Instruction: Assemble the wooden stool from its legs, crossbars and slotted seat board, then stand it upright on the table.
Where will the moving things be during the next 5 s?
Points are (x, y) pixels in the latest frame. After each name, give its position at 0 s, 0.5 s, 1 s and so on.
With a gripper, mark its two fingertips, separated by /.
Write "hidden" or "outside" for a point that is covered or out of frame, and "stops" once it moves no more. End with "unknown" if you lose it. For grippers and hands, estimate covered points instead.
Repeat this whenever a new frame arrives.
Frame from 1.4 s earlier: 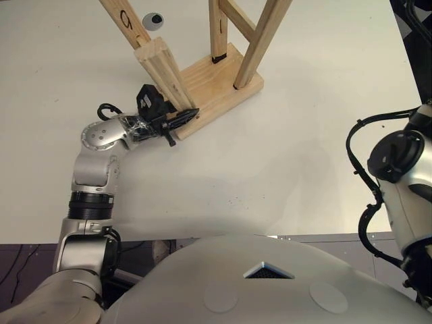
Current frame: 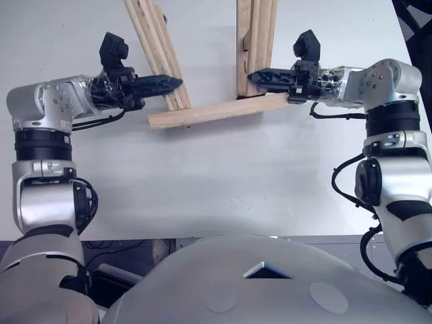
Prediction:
wooden stool: (207, 66) (199, 64) (191, 62) (177, 64) (167, 64) (161, 64) (161, 64) (162, 64) (163, 63) (171, 63) (182, 35)
left gripper: (183, 82)/(178, 86) (169, 64)/(164, 70) (155, 47)/(151, 54) (143, 47)/(139, 53) (132, 49)/(128, 54) (124, 65)/(117, 63) (124, 92)/(111, 76) (126, 113)/(109, 89) (132, 109)/(119, 97) (138, 109)/(128, 99) (126, 75)/(117, 72)
right gripper: (247, 77)/(251, 82) (247, 62)/(250, 73) (248, 47)/(250, 64) (249, 63)/(254, 71) (248, 75)/(253, 80) (243, 83)/(250, 81) (236, 94)/(244, 83) (229, 103)/(239, 84) (226, 104)/(234, 86) (219, 91)/(227, 78) (245, 34)/(248, 37)

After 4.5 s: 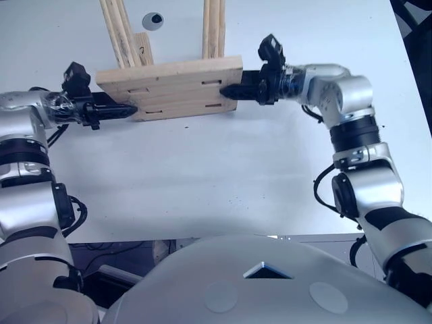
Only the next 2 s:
wooden stool: (171, 63) (182, 35) (194, 19) (199, 18) (200, 20)
left gripper: (138, 109)/(128, 99) (126, 75)/(117, 72) outside outside (110, 28)/(101, 29)
right gripper: (219, 91)/(227, 78) (245, 34)/(248, 37) (243, 0)/(245, 0) (263, 1)/(266, 1) (326, 6)/(334, 7)

